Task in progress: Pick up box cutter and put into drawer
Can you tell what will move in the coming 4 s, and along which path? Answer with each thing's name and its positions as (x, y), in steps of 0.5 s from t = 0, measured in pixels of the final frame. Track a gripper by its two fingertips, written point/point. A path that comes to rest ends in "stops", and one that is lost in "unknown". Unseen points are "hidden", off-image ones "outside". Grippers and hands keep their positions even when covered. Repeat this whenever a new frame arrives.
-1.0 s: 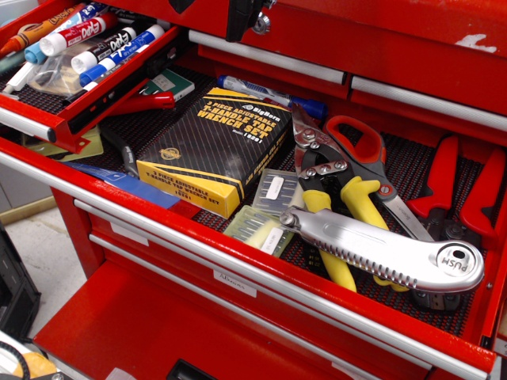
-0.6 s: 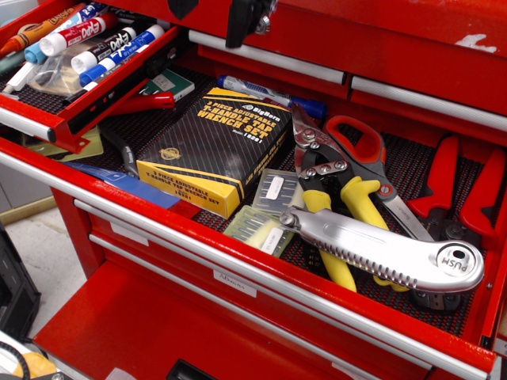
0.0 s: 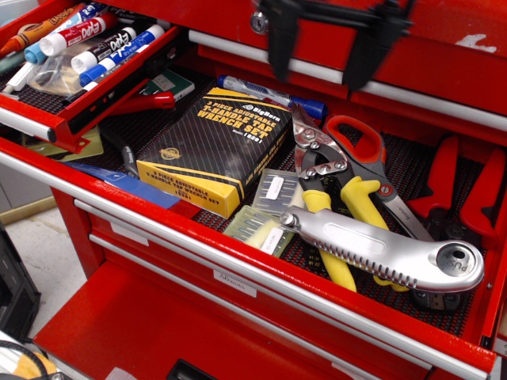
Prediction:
silver box cutter: (387, 252) (387, 252) (387, 252) (388, 251) (390, 250) (387, 250) (365, 199) (246, 88) (132, 46)
black robot gripper: (280, 79)/(354, 88) (327, 183)/(379, 152) (349, 251)/(390, 204) (356, 268)/(390, 223) (369, 283)/(391, 240) (370, 282)/(392, 240) (356, 222)/(377, 190) (230, 99)/(268, 87) (102, 47)/(157, 49)

